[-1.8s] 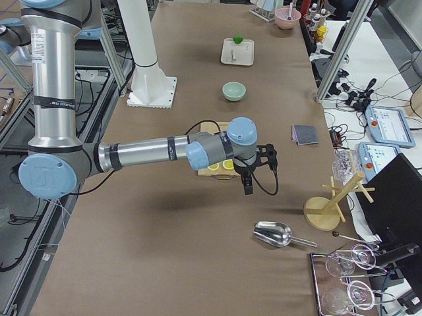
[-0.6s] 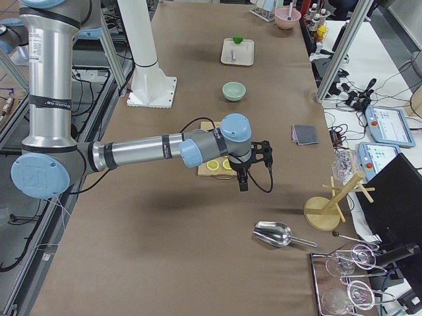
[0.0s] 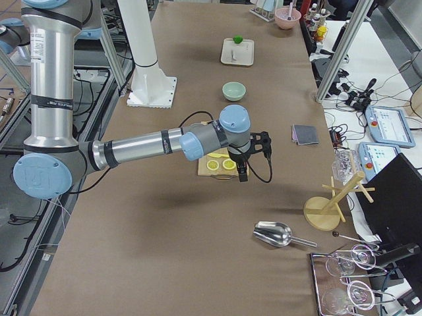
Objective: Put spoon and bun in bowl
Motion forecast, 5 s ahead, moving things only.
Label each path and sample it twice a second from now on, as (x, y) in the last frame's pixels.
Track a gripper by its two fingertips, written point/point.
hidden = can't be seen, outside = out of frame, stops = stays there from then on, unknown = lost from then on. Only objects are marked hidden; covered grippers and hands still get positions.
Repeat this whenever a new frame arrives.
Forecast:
white spoon: (233, 55) (233, 55) (233, 55) (233, 55) (233, 55) (233, 55) (233, 55) (233, 55) (235, 56) (236, 56) (231, 68)
left gripper: (243, 182)/(243, 174) (239, 168)/(239, 161) (234, 156)/(234, 149) (229, 147)/(229, 141) (226, 141)/(226, 134) (225, 139)/(225, 132) (223, 137)/(223, 131) (223, 136)/(223, 130) (221, 136)/(221, 130) (220, 137)/(220, 131) (221, 140)/(221, 134)
right gripper: outside outside (229, 38)/(238, 35) (229, 45)/(238, 42) (230, 50)/(238, 47) (231, 52)/(239, 49) (232, 53)/(238, 51) (232, 54)/(236, 52) (232, 55)/(235, 53) (232, 56)/(234, 54) (225, 67)/(227, 66)

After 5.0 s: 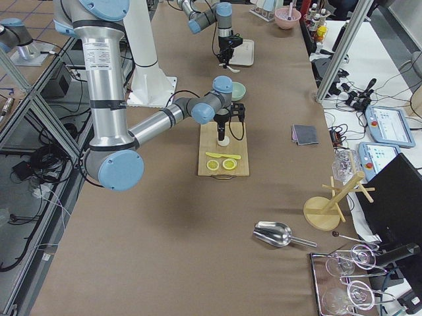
white spoon: (230, 68) hidden hidden hidden hidden hidden hidden hidden (229, 90) stops
white bun: (224, 140) (224, 140) (224, 140) (224, 140) (224, 140) (225, 133) (228, 118) (230, 101) (233, 81) (234, 87) (235, 89)
left gripper: (221, 140)/(221, 134) (221, 142)/(221, 136) (221, 144)/(221, 137) (222, 144)/(222, 138) (222, 144)/(222, 138) (224, 136)/(224, 130) (226, 119)/(227, 114) (229, 101)/(230, 97) (231, 81)/(232, 77) (230, 87)/(231, 82) (237, 114)/(238, 108)
right gripper: (224, 68)/(227, 66) (219, 78)/(222, 77) (219, 82)/(224, 80) (220, 79)/(227, 75) (221, 73)/(230, 68) (225, 63)/(235, 56) (232, 48)/(242, 42) (236, 37)/(246, 31) (238, 30)/(247, 24) (239, 26)/(248, 20) outside

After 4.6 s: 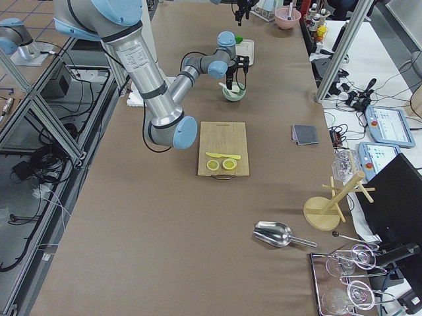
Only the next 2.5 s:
left gripper: (229, 90)/(231, 84) (240, 122)/(240, 116) (250, 154)/(250, 148) (250, 174)/(249, 167) (246, 190)/(245, 183) (243, 206)/(242, 198)

